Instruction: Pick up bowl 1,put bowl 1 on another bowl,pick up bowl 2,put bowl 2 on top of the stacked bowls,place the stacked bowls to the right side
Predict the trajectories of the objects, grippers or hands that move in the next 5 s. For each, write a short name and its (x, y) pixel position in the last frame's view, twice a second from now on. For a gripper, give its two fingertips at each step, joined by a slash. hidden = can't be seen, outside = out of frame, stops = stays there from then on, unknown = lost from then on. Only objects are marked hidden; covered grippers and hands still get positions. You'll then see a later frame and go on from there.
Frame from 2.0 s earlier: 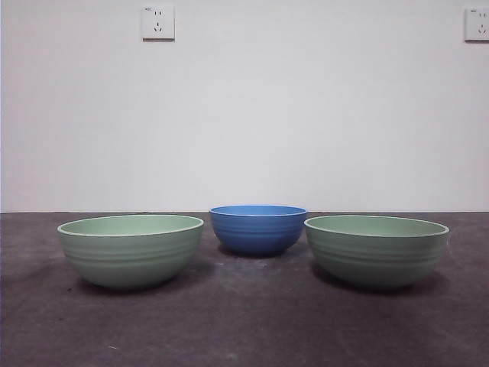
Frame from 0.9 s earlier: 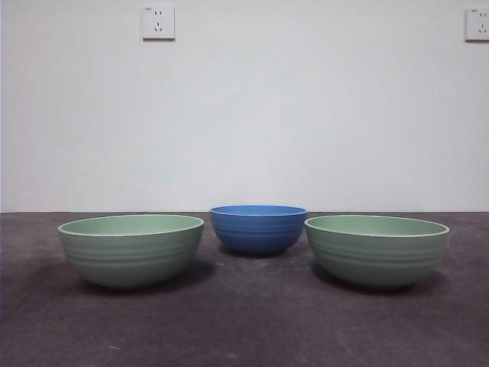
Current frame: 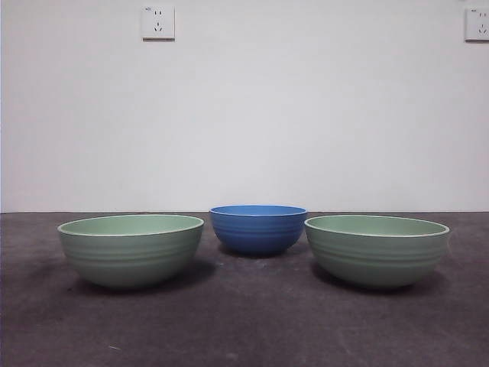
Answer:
green bowl: (377, 252) (377, 252) (377, 252) (377, 225) (329, 142) (268, 113) (261, 190) (258, 218) stops
left gripper: outside outside outside outside outside outside outside (0, 61)/(39, 50) (28, 168)/(80, 156) (53, 241)/(96, 234) (65, 246)/(83, 245)
right gripper: outside (419, 115)/(487, 128) (419, 220)/(467, 229) (429, 218)/(441, 218) (376, 138)/(385, 139) (304, 108)/(315, 110) (291, 174)/(308, 176) (290, 125)/(312, 130) outside outside outside

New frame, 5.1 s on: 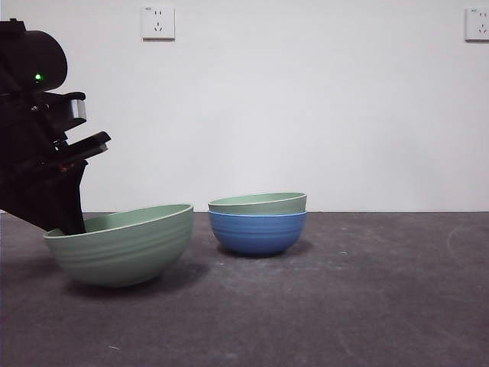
green bowl: (121, 245) (169, 159) (212, 105) (239, 142) (256, 183) (259, 198) (258, 203) (257, 206) stops
left gripper: (67, 245)/(79, 244) (114, 158)/(125, 156) (164, 106)/(174, 104) (196, 142)/(205, 141) (212, 181)/(222, 181) (217, 195)/(227, 194) (215, 187)/(233, 183) (211, 172)/(243, 163) (178, 61)/(210, 46) outside outside
right gripper: outside outside outside outside outside outside outside outside outside (301, 58)/(358, 78) (279, 183)/(333, 194)

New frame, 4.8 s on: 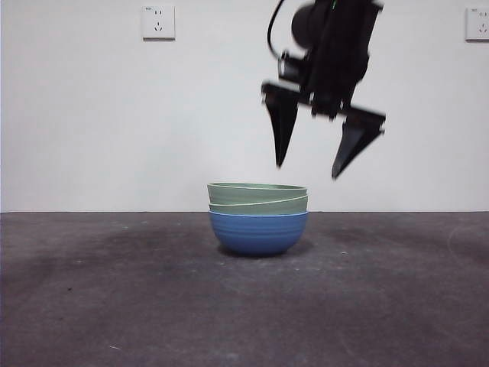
green bowl: (258, 219) (258, 219) (258, 219) (260, 208) (297, 170) (387, 189) (401, 222) (406, 226) stops
green bowl: (257, 206) (257, 206) (257, 206) (259, 194) (296, 156) (386, 178) (399, 211) (405, 212) stops
blue bowl: (258, 230) (258, 230) (258, 230) (259, 218) (296, 180) (388, 200) (401, 234) (406, 236) stops
right gripper: (279, 167)/(334, 179) (280, 208)/(330, 220) (291, 216)/(308, 225) (295, 201)/(307, 209) (334, 161)/(345, 169) (428, 176)/(441, 180) (439, 211)/(457, 215) (430, 217)/(461, 229) (438, 133)/(474, 144) outside outside

